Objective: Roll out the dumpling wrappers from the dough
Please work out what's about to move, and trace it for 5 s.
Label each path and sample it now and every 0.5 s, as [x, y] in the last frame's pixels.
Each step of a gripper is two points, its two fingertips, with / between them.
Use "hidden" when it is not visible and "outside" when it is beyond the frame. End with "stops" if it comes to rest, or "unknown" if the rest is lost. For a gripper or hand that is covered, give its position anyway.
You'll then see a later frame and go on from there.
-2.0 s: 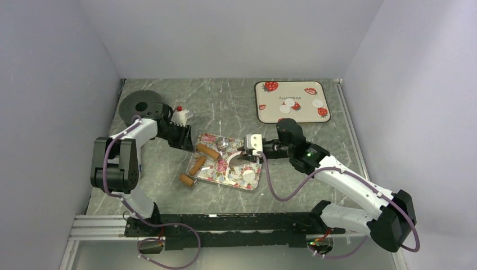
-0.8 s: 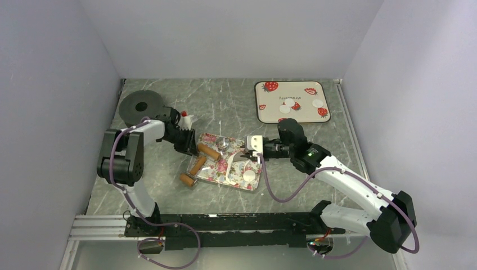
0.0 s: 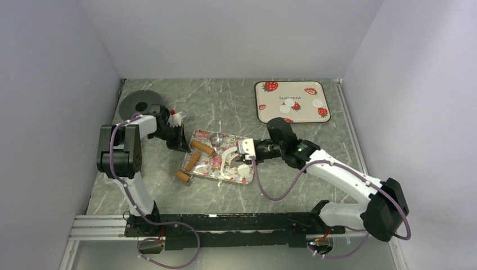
metal spatula with wooden handle: [242, 158] [241, 161] [240, 163] [242, 160] [244, 158] [245, 155] [247, 152] [250, 151] [252, 149] [249, 148] [248, 153]
robot's right gripper: [236, 160]/[235, 154] [234, 160]/[233, 154] [235, 164]/[233, 158] [234, 164]/[232, 158] [237, 164]/[237, 158] [236, 149]/[236, 144] [240, 148]/[241, 142] [256, 135]/[259, 132] [253, 129]/[257, 127] [251, 127]/[255, 125] [250, 133]/[253, 131]

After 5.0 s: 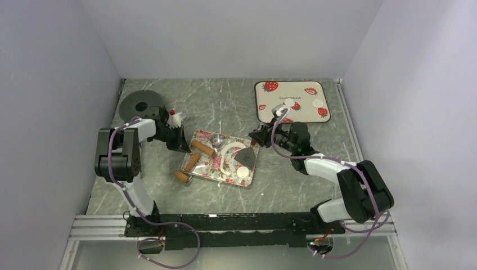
metal spatula with wooden handle: [247, 154] [247, 155] [247, 154] [248, 153] [245, 158] [240, 160] [238, 166] [243, 169] [250, 160] [268, 129] [281, 103]
round dough wrapper: [243, 172] [241, 174] [241, 175] [241, 175] [239, 177] [237, 178] [238, 178] [241, 178] [246, 170] [262, 136] [274, 109]
robot's right gripper: [249, 134]/[252, 131] [243, 137]/[245, 134] [244, 135]/[247, 132] [251, 131]/[255, 129] [250, 135]/[254, 134] [242, 137]/[245, 135] [242, 144]/[245, 143] [247, 145]/[250, 145] [254, 140]/[257, 141] [275, 110]/[278, 111] [299, 80]/[302, 81]

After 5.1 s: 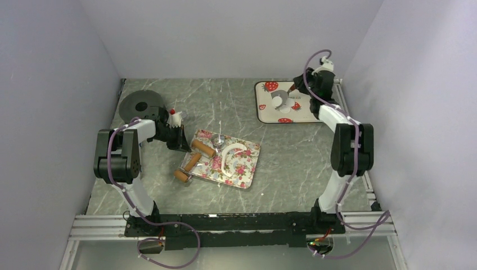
floral tray: [221, 159] [221, 159] [221, 157] [216, 148] [215, 147] [216, 148] stops
metal ring cutter: [218, 140] [218, 140] [217, 139] [211, 131] stops
curved dough strip: [231, 159] [231, 159] [230, 157] [226, 146] stops
metal spatula with wooden handle: [284, 95] [276, 93] [282, 89] [269, 84] [276, 108] [274, 105] [273, 103] [269, 100] [266, 97] [256, 108] [241, 143]
robot's right gripper: [295, 79]/[298, 80] [280, 78]/[284, 77] [282, 71]/[287, 70] [273, 59]/[278, 58] [283, 93]/[288, 92] [279, 87]/[284, 87] [275, 83]/[280, 83] [272, 78]/[277, 79] [271, 78]/[276, 78] [268, 83]/[273, 83] [249, 121]/[253, 122]

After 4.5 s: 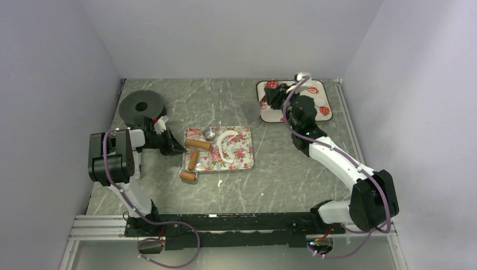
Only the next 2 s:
metal spatula with wooden handle: [255, 109] [239, 147] stops
robot's left gripper: [186, 150]/[186, 150] [185, 150]/[186, 150] [182, 144]/[184, 143] [169, 134]/[183, 132] [153, 130]/[171, 133]
robot's right gripper: [265, 88]/[270, 88] [248, 123]/[252, 124] [247, 122]/[262, 126] [266, 111]/[286, 112] [319, 144]/[338, 154]

